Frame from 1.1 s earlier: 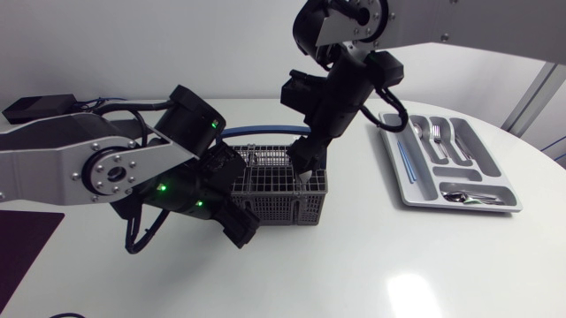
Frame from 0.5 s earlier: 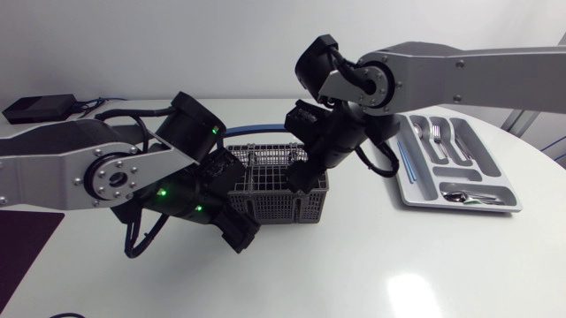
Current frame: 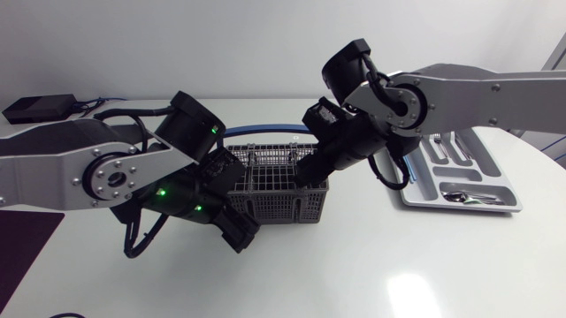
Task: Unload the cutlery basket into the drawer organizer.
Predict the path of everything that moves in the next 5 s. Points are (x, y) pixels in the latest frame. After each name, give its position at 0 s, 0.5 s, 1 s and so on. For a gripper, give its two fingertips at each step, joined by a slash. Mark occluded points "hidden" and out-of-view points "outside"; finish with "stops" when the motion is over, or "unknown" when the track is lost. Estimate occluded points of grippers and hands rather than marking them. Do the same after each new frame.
white spoon: (303, 191) (303, 191) (303, 191) (307, 179) (310, 167) (325, 141) (410, 146) (463, 180) (477, 185) (478, 192) (479, 194)
robot's left gripper: (228, 210)/(257, 239) (229, 210)/(258, 240) (229, 211)/(258, 241) (229, 213)/(258, 244) (230, 214)/(259, 245) (229, 214)/(259, 246) (225, 215)/(256, 245) (218, 208)/(252, 228) (208, 206)/(243, 221) (194, 196)/(229, 205) (184, 200)/(220, 211)
robot's right gripper: (301, 178)/(315, 168) (303, 174)/(312, 167) (302, 174)/(304, 173) (306, 166)/(306, 166) (307, 154)/(307, 154) (330, 124)/(330, 124) (413, 130)/(413, 130) (454, 166)/(454, 166) (468, 177)/(468, 177) (477, 181)/(477, 181) (472, 187)/(473, 187)

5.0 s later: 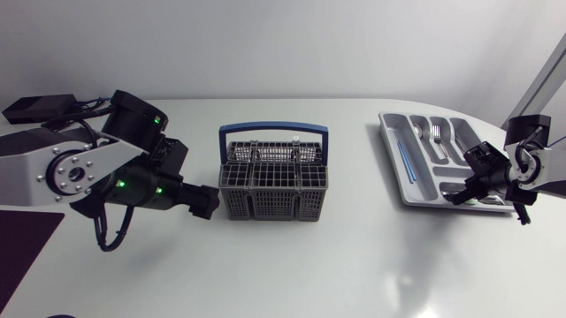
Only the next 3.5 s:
robot's left gripper: (184, 200)/(220, 211) (172, 208)/(209, 223) (143, 214)/(181, 233) (113, 221)/(153, 243) (85, 215)/(130, 232) (63, 195)/(115, 207) (66, 196)/(117, 202) (73, 199)/(122, 201)
robot's right gripper: (472, 187)/(473, 187) (459, 195)/(487, 182) (449, 156)/(494, 136) (433, 157)/(482, 138) (448, 159)/(505, 143) (456, 169)/(517, 158) (453, 185)/(509, 181) (446, 195)/(497, 195)

